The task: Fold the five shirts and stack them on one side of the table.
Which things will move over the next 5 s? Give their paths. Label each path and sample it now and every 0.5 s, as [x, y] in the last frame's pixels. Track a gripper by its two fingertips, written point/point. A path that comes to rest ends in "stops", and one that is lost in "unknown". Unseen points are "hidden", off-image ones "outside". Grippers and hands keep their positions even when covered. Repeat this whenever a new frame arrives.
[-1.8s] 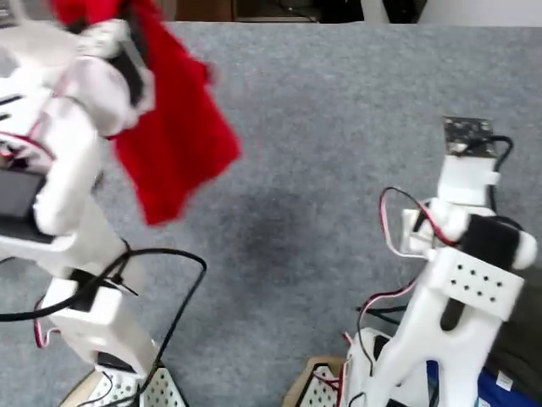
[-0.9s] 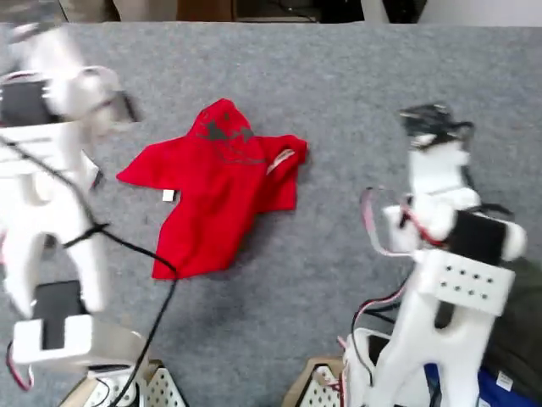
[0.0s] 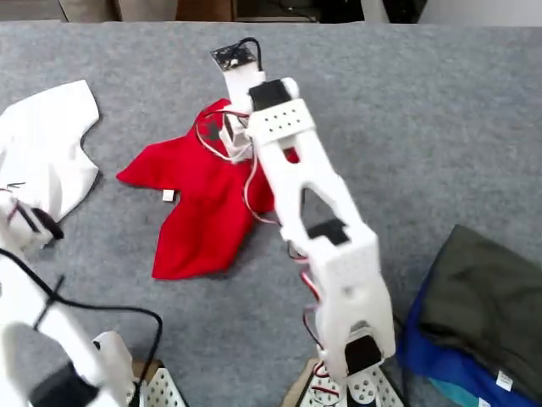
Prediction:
red printed T-shirt: [217, 186] [238, 173] [266, 160] [305, 153] [311, 154] [315, 157] [315, 157] [314, 157] [307, 155] [293, 157] [248, 170]
left gripper: [62, 237]/[30, 250] [96, 251]/[62, 267] [136, 254]/[101, 272] [204, 215]/[169, 234] [254, 203]/[229, 215] [267, 212]/[255, 216] [267, 213]/[256, 216] [263, 212]/[254, 215] [246, 206]/[237, 209] [217, 198]/[209, 202] [143, 186]/[137, 192]
right gripper: [235, 144]/[251, 140] [276, 136]/[289, 134] [324, 132]/[334, 133] [367, 145]/[377, 147] [370, 147]/[380, 149] [371, 145]/[381, 147] [371, 145]/[381, 147] [371, 144]/[382, 146] [373, 139]/[384, 141] [362, 137]/[372, 138] [294, 146]/[307, 144]

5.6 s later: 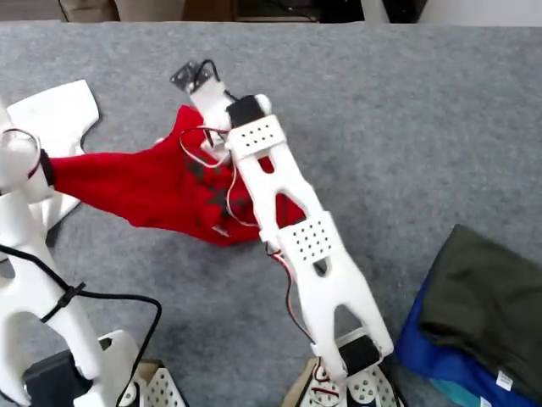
red printed T-shirt: [195, 185] [191, 179] [184, 173] [188, 174] [203, 178] [209, 180] [209, 180] [223, 181] [267, 171] [320, 170] [350, 176]
left gripper: [54, 171]/[51, 181] [48, 126]/[44, 136] [70, 75]/[65, 83] [116, 48]/[102, 64] [171, 40]/[144, 70] [98, 64]/[69, 98] [48, 121]/[18, 147] [76, 160]/[41, 185] [116, 189]/[79, 212] [158, 206]/[119, 222] [218, 197]/[181, 209]
right gripper: [213, 156]/[229, 151] [240, 166]/[255, 161] [255, 195]/[270, 189] [267, 208]/[282, 203] [285, 202]/[301, 197] [253, 177]/[270, 171] [203, 165]/[217, 158] [215, 158]/[226, 153] [300, 148]/[310, 147] [392, 156]/[402, 158] [438, 164]/[450, 169]

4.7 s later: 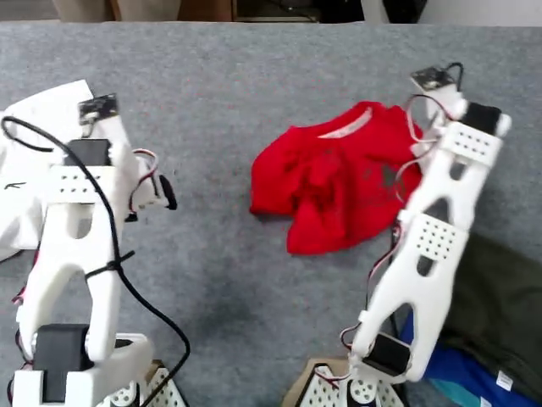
red printed T-shirt: [340, 176] [356, 176] [356, 176] [356, 176] [355, 176] [354, 175] [343, 169] [316, 171] [293, 174] [281, 177] [281, 177]
left gripper: [174, 208]/[134, 220] [248, 189]/[212, 202] [278, 172]/[252, 181] [281, 168]/[256, 174] [282, 166]/[260, 170] [272, 160]/[263, 163] [248, 112]/[239, 117] [229, 87]/[221, 94] [224, 62]/[207, 80] [235, 58]/[201, 89] [249, 135]/[210, 146]
right gripper: [423, 164]/[432, 168] [449, 165]/[462, 170] [461, 154]/[476, 161] [459, 159]/[475, 166] [455, 168]/[471, 175] [427, 199]/[441, 202] [353, 235]/[364, 234] [293, 256]/[304, 253] [267, 258]/[279, 253] [288, 231]/[305, 226] [350, 171]/[368, 169]

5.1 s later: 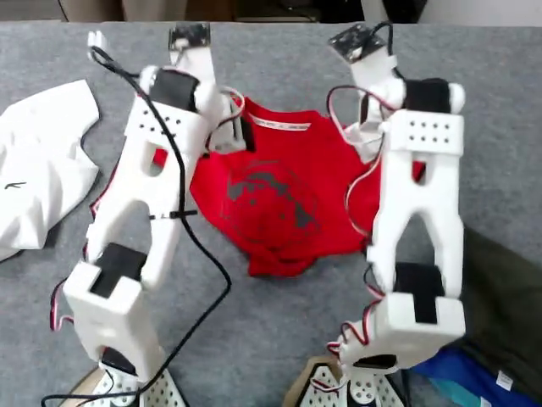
red printed T-shirt: [281, 177] [281, 177] [278, 180] [271, 183] [268, 202] [268, 224] [268, 224] [268, 224] [270, 225] [274, 232] [279, 240]
left gripper: [252, 150]/[212, 158] [260, 232]/[226, 235] [219, 224]/[195, 229] [203, 199]/[176, 206] [168, 158]/[141, 166] [169, 168]/[141, 168] [191, 217]/[162, 219] [212, 232]/[174, 240] [222, 258]/[186, 260] [196, 242]/[162, 243] [160, 217]/[128, 219]
right gripper: [362, 159]/[380, 158] [382, 153]/[401, 153] [342, 183]/[358, 183] [341, 187]/[356, 187] [334, 243]/[345, 241] [333, 291]/[345, 287] [336, 241]/[351, 236] [304, 158]/[321, 155] [264, 156]/[280, 152] [283, 175]/[298, 172] [316, 196]/[329, 194]

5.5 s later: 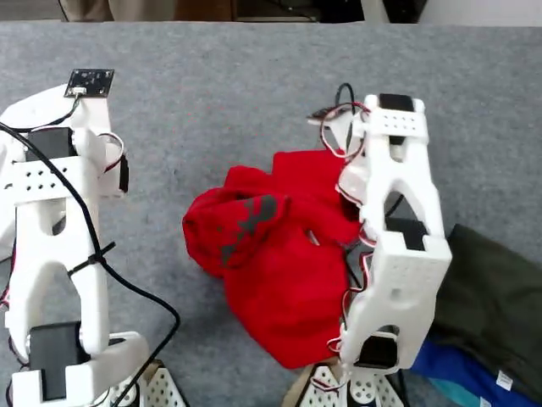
red printed T-shirt: [285, 248] [285, 248] [285, 248] [285, 248] [285, 248] [305, 240] [325, 232] [346, 225] [367, 220] stops
left gripper: [124, 191]/[95, 195] [133, 199]/[105, 203] [142, 208]/[114, 210] [142, 207]/[117, 212] [144, 215]/[120, 221] [178, 210]/[154, 215] [212, 205]/[188, 209] [246, 200]/[222, 203] [274, 193]/[250, 197] [282, 170]/[250, 181] [276, 177]/[261, 181]
right gripper: [349, 216]/[361, 215] [341, 186]/[355, 186] [333, 156]/[350, 156] [333, 153]/[346, 153] [334, 153]/[343, 153] [388, 148]/[398, 150] [443, 143]/[452, 146] [498, 137]/[507, 142] [534, 144]/[540, 151] stops

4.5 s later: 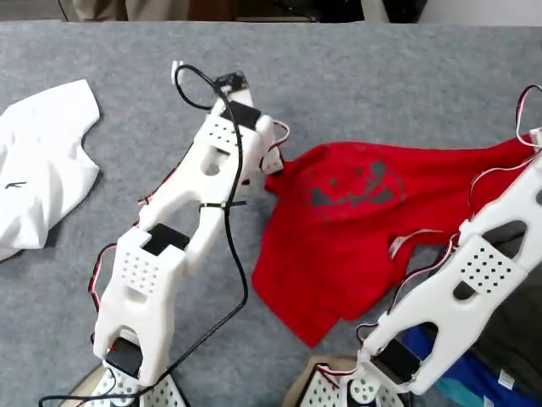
red printed T-shirt: [367, 220] [367, 220] [365, 220] [354, 213] [330, 197] [306, 180] [293, 182] [289, 196] [285, 207] stops
left gripper: [282, 170]/[250, 181] [276, 177]/[261, 181] [270, 171]/[260, 175] [252, 176]/[243, 180] [217, 200]/[206, 204] [181, 224]/[170, 228] [173, 211]/[156, 216] [183, 174]/[157, 181] [197, 147]/[165, 155] [228, 157]/[204, 161] [258, 167]/[242, 168]
right gripper: [534, 144]/[540, 151] [534, 144]/[540, 151] [532, 146]/[539, 152] [514, 137]/[522, 143] [472, 112]/[481, 118] [431, 88]/[441, 93] [407, 105]/[418, 110] [395, 150]/[407, 154] [386, 186]/[398, 190] stops

